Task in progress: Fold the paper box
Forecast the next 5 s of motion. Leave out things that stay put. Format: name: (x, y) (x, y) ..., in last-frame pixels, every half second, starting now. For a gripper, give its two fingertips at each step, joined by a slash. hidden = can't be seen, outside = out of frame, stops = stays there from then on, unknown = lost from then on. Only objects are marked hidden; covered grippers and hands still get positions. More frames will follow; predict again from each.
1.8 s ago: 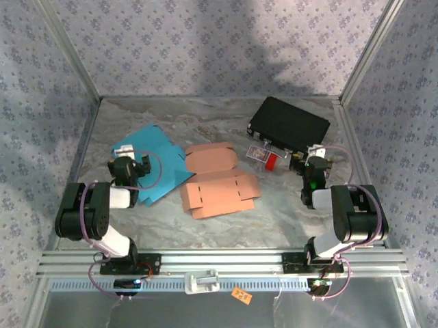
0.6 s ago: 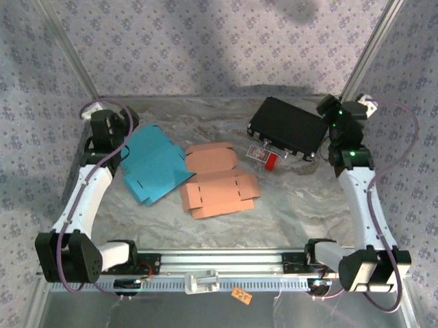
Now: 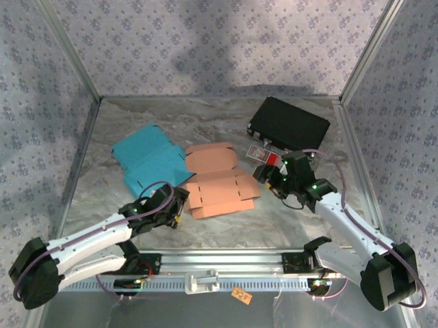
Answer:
orange paper box: (218, 182) (218, 181) (218, 179) (218, 177) (219, 172) (220, 166) (220, 165) (217, 165) (216, 162) (217, 153) (232, 149)
robot's left gripper: (180, 215)/(187, 196) (189, 208)/(192, 196) (191, 210)/(194, 198) (190, 200)/(190, 200) (194, 186)/(194, 186) (196, 182)/(196, 182) (196, 181)/(196, 181) (197, 180)/(197, 180) (196, 180)/(196, 180) (192, 183)/(191, 167) (162, 158)/(163, 141)
robot's right gripper: (254, 175)/(266, 185) (247, 180)/(258, 188) (248, 181)/(258, 189) (248, 181)/(258, 189) (247, 181)/(257, 190) (236, 182)/(243, 196) (225, 187)/(231, 200) (224, 182)/(227, 191) (225, 176)/(226, 178) (223, 157)/(223, 157) (233, 120)/(233, 121)

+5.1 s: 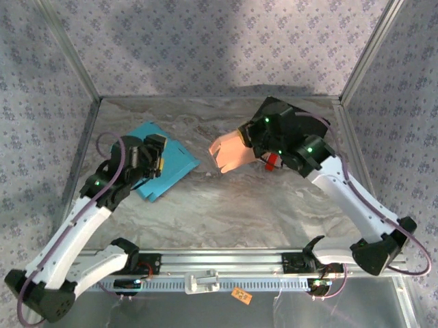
orange paper box: (235, 149) (239, 169) (238, 171) (238, 172) (236, 181) (232, 186) (230, 185) stops
robot's left gripper: (162, 159)/(165, 141) (182, 156)/(190, 140) (198, 144)/(207, 130) (213, 148)/(221, 136) (189, 151)/(198, 139) (171, 172)/(180, 165) (171, 179)/(179, 177) (181, 182)/(190, 182) (184, 191)/(193, 193) (192, 190)/(201, 193) (195, 186)/(203, 189)
robot's right gripper: (239, 130)/(239, 131) (234, 143)/(234, 144) (230, 141)/(230, 142) (230, 144)/(230, 145) (230, 158)/(230, 158) (221, 159)/(221, 159) (215, 162)/(216, 162) (213, 162)/(213, 162) stops

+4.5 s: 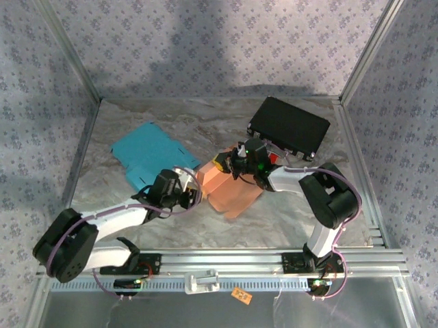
robot's left gripper: (192, 190)/(201, 194) (195, 186)/(203, 189) (198, 184)/(206, 187) (199, 184)/(206, 186) (202, 184)/(209, 187) (203, 182)/(211, 185) (201, 181)/(211, 183) (200, 180)/(209, 181) (200, 171)/(208, 172) (202, 172)/(208, 172) (203, 171)/(207, 171)

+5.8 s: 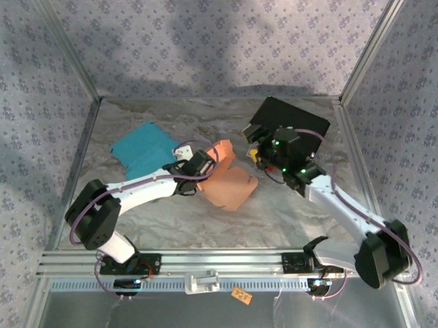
orange paper box: (224, 176) (219, 185) (217, 192) (219, 195) (221, 193) (226, 187) (229, 187) (230, 190) (225, 192) (219, 194) (212, 195)
robot's left gripper: (192, 172)/(194, 171) (188, 177)/(191, 176) (191, 179)/(192, 179) (194, 179)/(196, 179) (195, 178)/(197, 178) (195, 177)/(199, 176) (194, 178)/(200, 177) (198, 182)/(201, 182) (194, 177)/(195, 177) (185, 176)/(186, 176) (185, 175)/(186, 175)
robot's right gripper: (244, 133)/(251, 151) (249, 155)/(262, 169) (232, 153)/(244, 162) (214, 160)/(223, 172) (212, 160)/(214, 165) (213, 162)/(213, 162) (215, 163)/(215, 163) (216, 163)/(216, 163) (216, 153)/(220, 163) (224, 139)/(234, 150) (220, 155)/(230, 164)

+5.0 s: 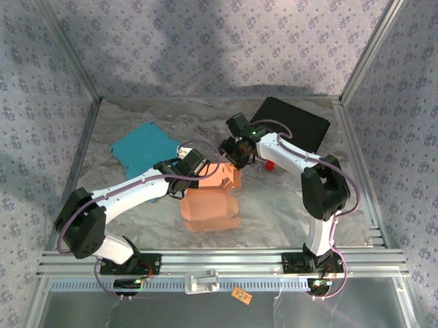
orange paper box: (212, 195) (212, 185) (215, 170) (217, 160) (218, 153) (219, 152) (220, 155) (222, 158) (230, 160) (231, 159) (231, 166)
robot's left gripper: (185, 175)/(186, 175) (188, 172)/(189, 172) (192, 155)/(193, 155) (201, 143)/(202, 143) (204, 137)/(205, 137) (204, 138)/(204, 138) (202, 142)/(203, 142) (201, 141)/(202, 141) (204, 144)/(205, 144) (206, 145)/(206, 145) (207, 147)/(208, 147)
robot's right gripper: (220, 155)/(230, 164) (222, 150)/(233, 159) (267, 114)/(272, 119) (254, 131)/(260, 135) (247, 131)/(253, 134) (238, 133)/(245, 134) (233, 140)/(241, 139) (241, 142)/(244, 141) (246, 142)/(247, 142) (248, 143)/(250, 143) (250, 146)/(250, 146)

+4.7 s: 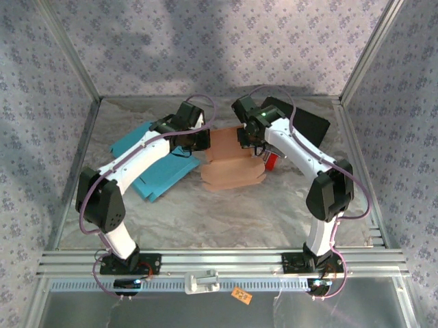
orange paper box: (232, 158) (231, 172) (231, 181) (232, 186) (232, 186) (232, 186) (231, 186) stops
robot's left gripper: (206, 144)/(207, 144) (207, 158)/(208, 158) (210, 175)/(211, 175) (212, 175)/(212, 175) (211, 179)/(214, 179) (211, 187)/(212, 187) (209, 182)/(213, 181) (211, 181)/(213, 181) (211, 181)/(212, 181) (208, 183)/(211, 183) (207, 182)/(208, 183)
robot's right gripper: (248, 142)/(253, 142) (249, 157)/(249, 157) (250, 172)/(250, 172) (250, 172)/(251, 172) (251, 172)/(251, 172) (249, 172)/(250, 172) (249, 172)/(250, 172) (249, 172)/(250, 172) (249, 173)/(250, 173) (247, 174)/(248, 174) (246, 174)/(247, 174)

